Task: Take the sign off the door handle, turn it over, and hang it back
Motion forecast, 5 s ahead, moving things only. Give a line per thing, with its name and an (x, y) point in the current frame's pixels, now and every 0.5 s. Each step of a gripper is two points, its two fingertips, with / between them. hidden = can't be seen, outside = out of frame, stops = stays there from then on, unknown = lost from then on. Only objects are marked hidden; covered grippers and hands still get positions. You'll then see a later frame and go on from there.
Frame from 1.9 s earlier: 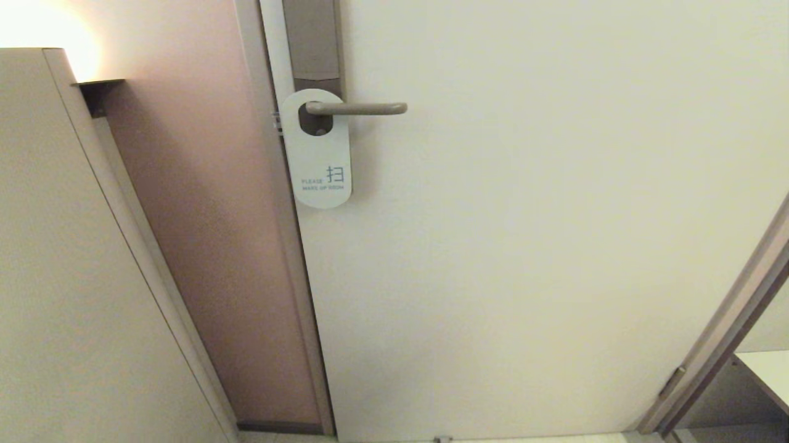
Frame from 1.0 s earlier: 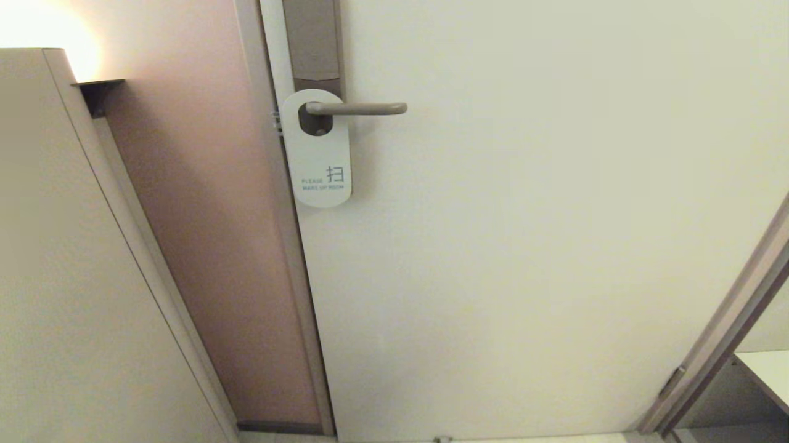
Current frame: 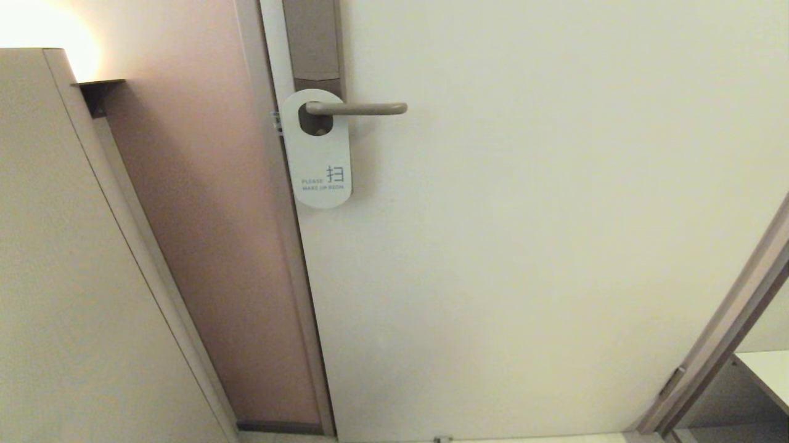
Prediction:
robot's left gripper: outside outside outside outside outside outside outside outside outside (87, 253)/(88, 254) (181, 211)/(182, 211)

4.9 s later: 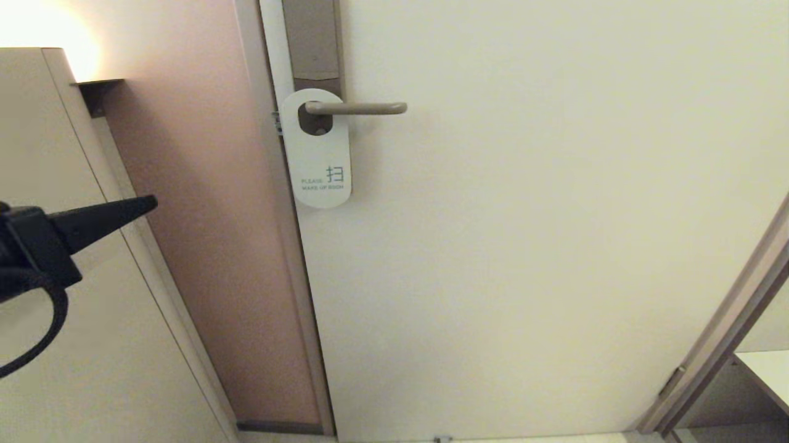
robot's left gripper: (158, 214)/(159, 214) (226, 187)/(227, 187) (265, 164)/(265, 164) (272, 191)/(273, 191) (284, 214)/(285, 214) (292, 213)/(293, 213) (288, 200)/(291, 201) (281, 195)/(294, 200) (273, 176)/(289, 184) (279, 184)/(296, 192) (296, 178)/(314, 186)

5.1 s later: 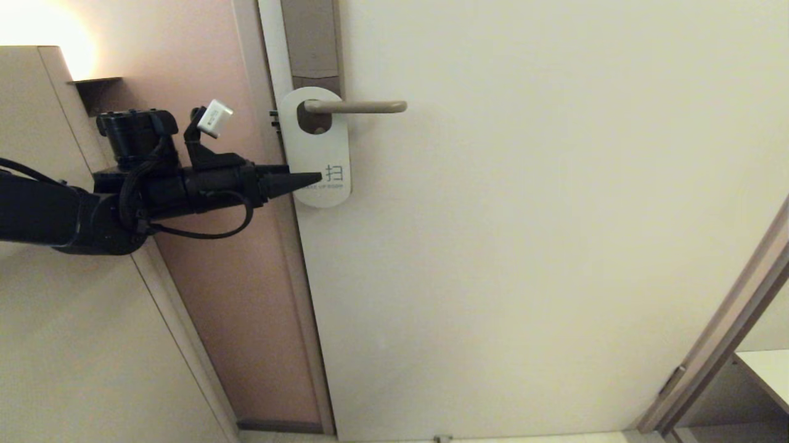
robot's left gripper: (302, 177)/(319, 184) (313, 177)/(330, 185) (321, 178)/(339, 187) (335, 179)/(353, 189) (336, 182)/(354, 193) (336, 177)/(354, 189) (336, 176)/(354, 188) (339, 176)/(351, 184) (345, 180)/(346, 180) (342, 172)/(342, 173) (354, 168)/(355, 168)

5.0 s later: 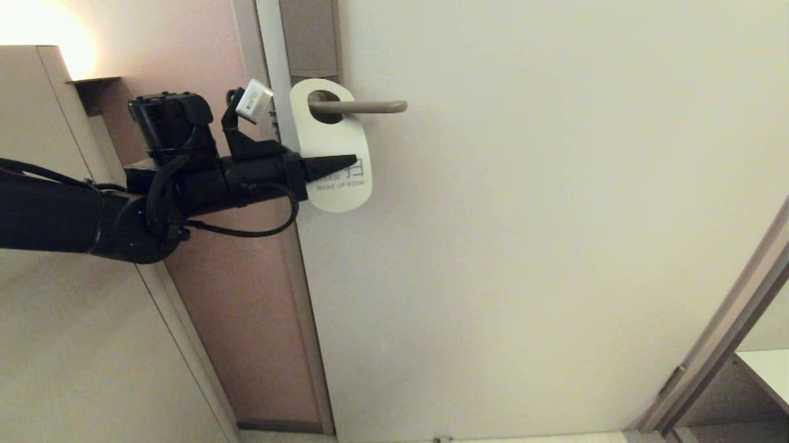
white door hanger sign: (332, 146) (346, 147) (358, 149) (358, 146) (351, 146) (344, 151) (332, 146) (322, 144) (319, 153) (326, 150) (337, 146)
robot's left gripper: (354, 168)/(355, 168) (369, 169)/(370, 169) (380, 169)/(381, 169) (381, 168)/(382, 169) (376, 167)/(377, 167) (369, 173)/(369, 174) (356, 173)/(356, 174) (344, 170)/(345, 171) (337, 182)/(338, 183) (341, 178)/(342, 178) (352, 177)/(354, 178)

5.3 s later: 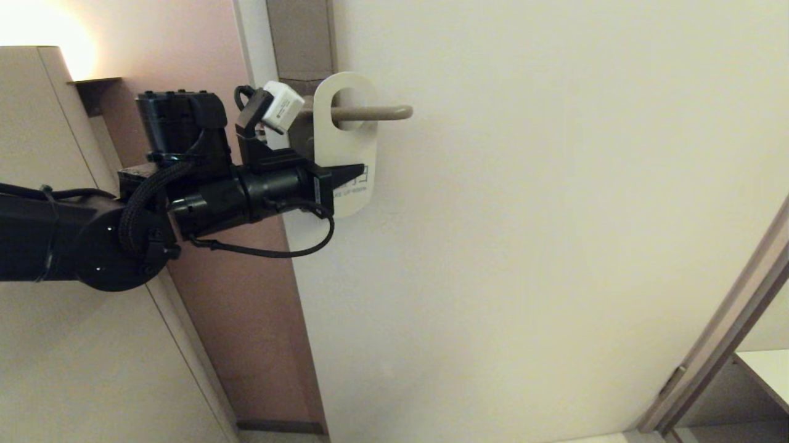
white door hanger sign: (344, 146) (343, 151) (345, 145) (360, 149) (374, 152) (383, 152) (386, 148) (387, 145) (397, 149) (408, 153) (423, 158)
robot's left gripper: (358, 177)/(359, 177) (351, 181)/(352, 182) (355, 176)/(356, 177) (365, 175)/(367, 176) (378, 183)/(380, 183) (388, 186)/(390, 187) (389, 183)/(391, 183) (392, 181)/(394, 181) (405, 175)/(406, 176) (412, 184)/(413, 185) (425, 194)/(427, 195)

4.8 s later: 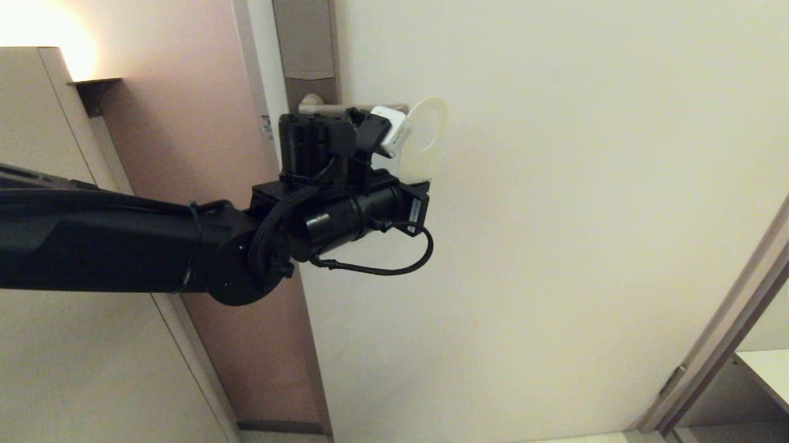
white door hanger sign: (420, 158) (423, 157) (374, 134) (270, 144) (203, 171) (229, 192) (294, 201) (371, 197) (442, 193) (491, 198) (502, 204)
robot's left gripper: (421, 192)/(422, 193) (427, 199)/(429, 200) (384, 183)/(386, 183) (285, 182)/(287, 183) (231, 210)/(233, 211) (266, 229)/(267, 231) (329, 247)/(330, 248) (394, 246)/(396, 248) (459, 236)/(461, 238) (504, 245)/(505, 246) (514, 245)/(515, 246)

